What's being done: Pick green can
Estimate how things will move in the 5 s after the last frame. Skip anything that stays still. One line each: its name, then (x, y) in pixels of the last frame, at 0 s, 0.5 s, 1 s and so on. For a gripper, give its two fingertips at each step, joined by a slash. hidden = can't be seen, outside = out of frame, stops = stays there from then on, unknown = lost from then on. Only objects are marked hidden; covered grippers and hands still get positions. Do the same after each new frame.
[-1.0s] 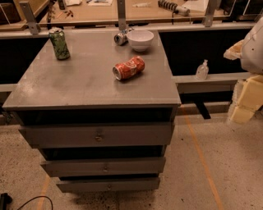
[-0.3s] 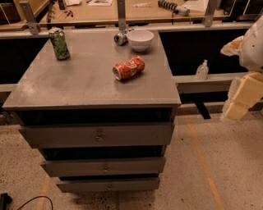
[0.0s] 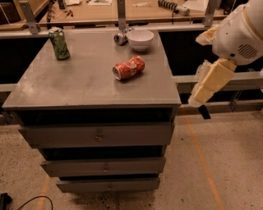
robot gripper: (193, 103)/(197, 40) (147, 85)/(160, 36) (111, 76)/(127, 36) (108, 74)/(127, 36) (97, 70)/(117, 35) (84, 65)/(104, 35) (74, 62)/(94, 34) (67, 60)/(88, 33) (63, 58)/(85, 33) (60, 58)/(83, 33) (55, 59)/(80, 34)

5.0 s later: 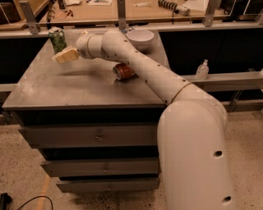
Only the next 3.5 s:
green can: (59, 43) (59, 43) (59, 43) (59, 43) (59, 43) (59, 42) (58, 35) (58, 28)
robot gripper: (55, 59)/(80, 34) (51, 57)/(76, 32) (48, 53)/(72, 31) (45, 50)/(67, 31) (42, 46)/(63, 31) (46, 41)/(59, 34) (47, 33)/(58, 28) (46, 27)/(57, 22)

